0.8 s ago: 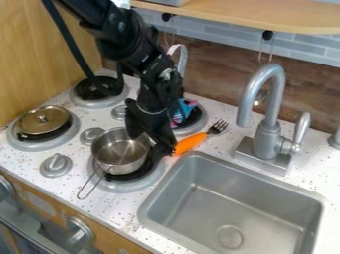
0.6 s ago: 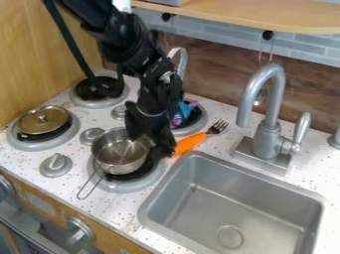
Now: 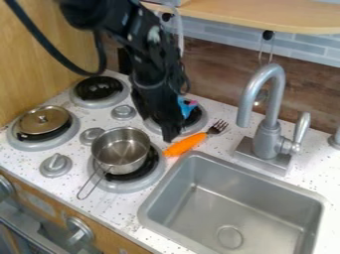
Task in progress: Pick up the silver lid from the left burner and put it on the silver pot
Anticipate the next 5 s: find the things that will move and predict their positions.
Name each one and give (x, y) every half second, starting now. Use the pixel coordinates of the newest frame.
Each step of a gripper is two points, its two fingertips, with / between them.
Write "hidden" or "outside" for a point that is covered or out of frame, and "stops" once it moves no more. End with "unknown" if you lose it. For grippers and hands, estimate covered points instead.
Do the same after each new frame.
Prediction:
silver lid: (44, 120) (44, 120) (44, 120) (44, 120) (44, 120) (44, 120) (43, 120) (43, 120) (40, 122) (40, 99) (54, 89)
black robot gripper: (145, 118)/(168, 141) (104, 97)/(130, 115) (77, 100)/(104, 114) (50, 104)/(78, 113) (23, 107)/(52, 111) (27, 111)/(54, 115) (31, 114)/(53, 117) (36, 116)/(48, 118) (37, 119)/(43, 120) (36, 97)/(43, 98) (50, 88)/(57, 90)

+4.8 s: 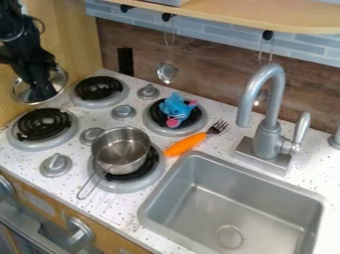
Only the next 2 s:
silver lid: (40, 85) (76, 96) (103, 108) (115, 123) (126, 134)
black robot gripper: (36, 83)/(42, 85) (72, 95)/(79, 97) (100, 108)/(107, 110) (113, 123)/(120, 125) (124, 134)/(131, 136)

